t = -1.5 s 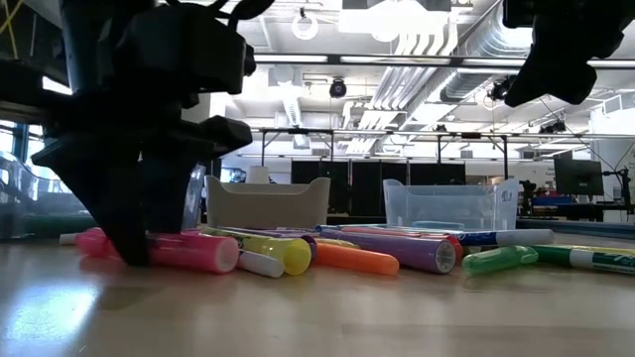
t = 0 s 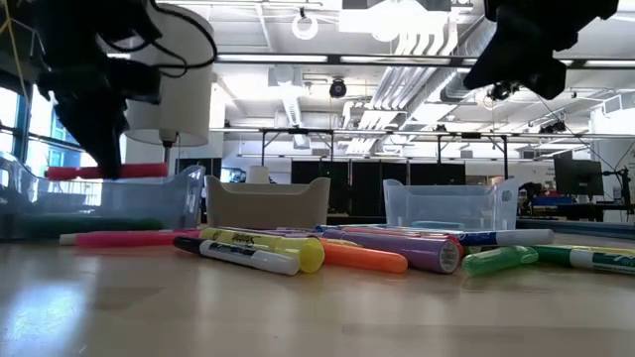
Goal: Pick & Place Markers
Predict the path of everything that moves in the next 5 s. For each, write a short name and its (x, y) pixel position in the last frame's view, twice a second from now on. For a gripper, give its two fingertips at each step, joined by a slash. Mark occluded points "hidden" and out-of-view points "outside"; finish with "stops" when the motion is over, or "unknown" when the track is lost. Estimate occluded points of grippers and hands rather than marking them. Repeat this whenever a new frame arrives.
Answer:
thick yellow highlighter: (264, 248) (264, 248) (264, 248) (264, 248) (264, 248) (264, 248) (264, 248) (245, 249) (152, 257) (58, 264) hidden
dark purple highlighter: (274, 244) (274, 244) (274, 244) (274, 244) (274, 244) (274, 244) (274, 244) (261, 245) (194, 249) (128, 253) (32, 252)
orange highlighter: (355, 256) (355, 256) (355, 256) (355, 256) (355, 256) (355, 256) (355, 256) (348, 257) (315, 261) (281, 265) (279, 266)
robot's left gripper: (117, 177)/(116, 176) (120, 184)/(115, 181) (181, 122)/(178, 117) (186, 110)/(186, 110) (150, 124)/(150, 123) (119, 116)/(119, 116) (122, 112)/(122, 111) (122, 111)/(122, 111) (124, 111)/(124, 111) (127, 108)/(127, 108) (128, 107)/(128, 107)
robot's right gripper: (465, 87)/(465, 87) (455, 92)/(455, 92) (453, 92)/(453, 92) (436, 96)/(436, 96) (430, 88)/(430, 88) (433, 116)/(434, 117) (493, 203)/(501, 206) (496, 244)/(505, 246) (485, 242)/(486, 242) (484, 247)/(489, 248) (488, 276)/(491, 274)

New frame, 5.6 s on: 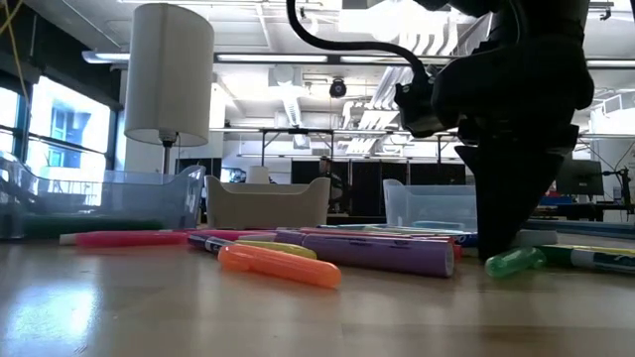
blue and white Expo marker: (491, 239) (491, 239) (454, 203) (395, 93) (314, 88) hidden hidden hidden hidden hidden hidden
thick yellow highlighter: hidden hidden hidden hidden (6, 255) (100, 263) (195, 256) stops
dark purple highlighter: hidden (5, 251) (25, 254) (79, 255) (174, 250) (214, 249) stops
robot's left gripper: outside outside outside outside outside outside outside (212, 149)/(212, 149) (286, 94)/(286, 94) (337, 82)/(337, 82) (358, 135)/(355, 134)
robot's right gripper: (484, 272)/(485, 271) (483, 273)/(485, 272) (480, 242)/(481, 241) (421, 103)/(422, 106) (319, 99)/(321, 101) (291, 164)/(295, 166) (337, 121)/(338, 122) (472, 64)/(472, 64) (577, 146)/(577, 146) (568, 179)/(568, 179) (551, 175)/(551, 175)

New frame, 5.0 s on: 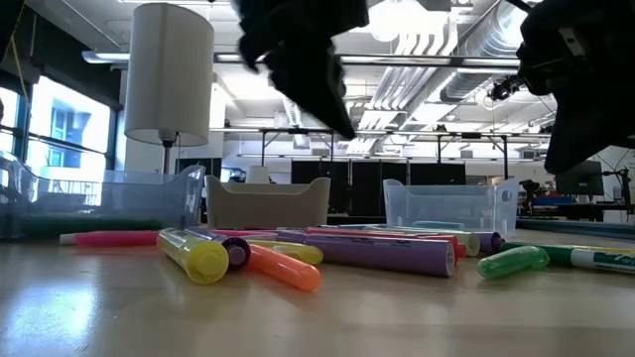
robot's left gripper: (358, 135)/(355, 134) (367, 191)/(357, 190) (360, 223)/(347, 226) (366, 230)/(355, 234) (370, 227)/(362, 231) (365, 230)/(358, 232) (366, 206)/(358, 206) (361, 208)/(357, 207) (352, 211)/(348, 209) (352, 225)/(345, 224) (351, 242)/(343, 243)
robot's right gripper: (551, 175)/(551, 175) (538, 171)/(538, 171) (535, 170)/(535, 170) stops

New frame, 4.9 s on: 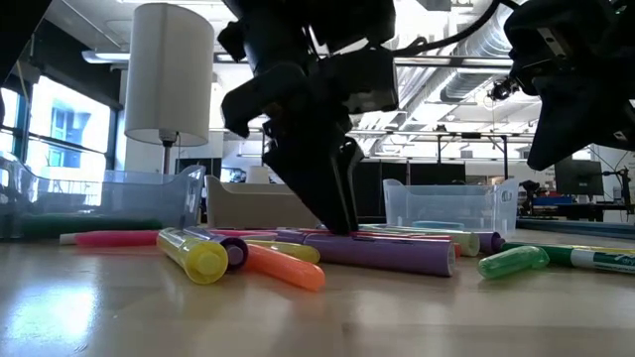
red marker: (381, 242) (381, 242) (382, 239) (348, 155) (243, 131) (142, 167) hidden hidden hidden hidden hidden
thin brown marker: hidden hidden hidden (541, 244) (568, 244) (602, 243) (609, 243) (613, 242) (619, 241) (623, 241) (629, 239)
thick yellow highlighter: (193, 256) (176, 256) (168, 257) (174, 257) stops
robot's left gripper: (352, 238)/(344, 238) (355, 241)/(348, 244) (354, 256)/(351, 259) (348, 130)/(349, 127) (222, 137)/(224, 135) (122, 172)/(124, 170) (100, 188)/(105, 184) (157, 128)/(167, 117) (218, 99)/(218, 98) (225, 113)/(225, 113) (234, 104)/(234, 104)
robot's right gripper: (533, 171)/(533, 171) (532, 170)/(532, 170) (533, 171)/(533, 171) (521, 167)/(521, 167) (517, 177)/(517, 177) (488, 166)/(488, 166) (476, 164)/(476, 164) (475, 163)/(475, 163) (533, 186)/(533, 186) (589, 204)/(590, 203) (633, 258)/outside

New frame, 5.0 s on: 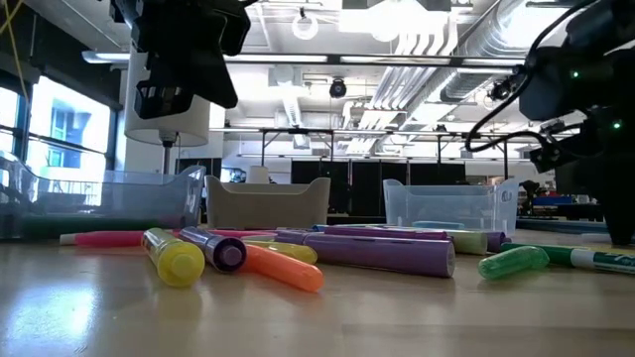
thin brown marker: (629, 239) (617, 238) (534, 149) (404, 118) (272, 132) hidden hidden hidden hidden hidden hidden
robot's left gripper: (234, 104)/(234, 104) (227, 101)/(227, 101) (208, 101)/(208, 101) (168, 119)/(168, 119) (157, 56)/(157, 56) (136, 72)/(136, 72) (155, 92)/(150, 80) (186, 94)/(184, 80) (219, 125)/(216, 113) (241, 158)/(236, 152) (236, 213)/(230, 213)
robot's right gripper: (633, 258)/outside (615, 244)/(616, 243) (532, 153)/(532, 154) (342, 91)/(343, 91) (255, 133)/(256, 133) (266, 167)/(273, 168) (297, 137)/(304, 137) (330, 121)/(331, 121) (389, 121)/(389, 121) (484, 112)/(484, 112) (499, 129)/(499, 129)

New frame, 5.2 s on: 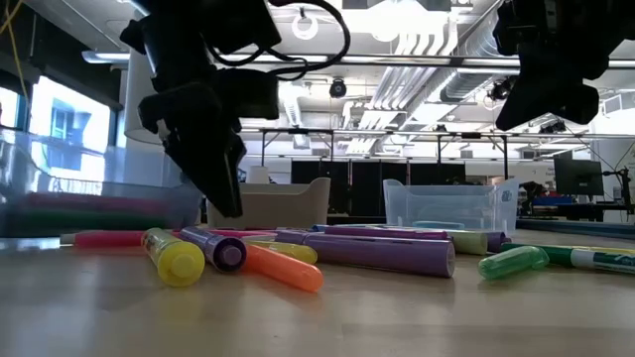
thick pink highlighter: (94, 204) (83, 220) (75, 232) stops
slim pink highlighter: (228, 236) (230, 236) (233, 236) (242, 236) (255, 235) (268, 233) (269, 235) (266, 236) (264, 236) (286, 207) (353, 136)
robot's left gripper: (239, 217)/(233, 217) (245, 202)/(237, 202) (257, 209)/(249, 211) (256, 244)/(247, 251) (267, 241)/(264, 243) (281, 214)/(280, 214) (280, 204)/(280, 204) (283, 219)/(281, 220) (271, 251)/(269, 253) (274, 230)/(275, 231) (375, 93)/(377, 92)
robot's right gripper: (500, 129)/(500, 129) (498, 128)/(498, 128) (497, 127)/(497, 127) (497, 127)/(497, 127) (496, 126)/(496, 126) (496, 125)/(496, 125) (496, 125)/(496, 125) (496, 125)/(496, 125) (501, 125)/(501, 125) (548, 101)/(548, 101) (568, 149)/(568, 149)

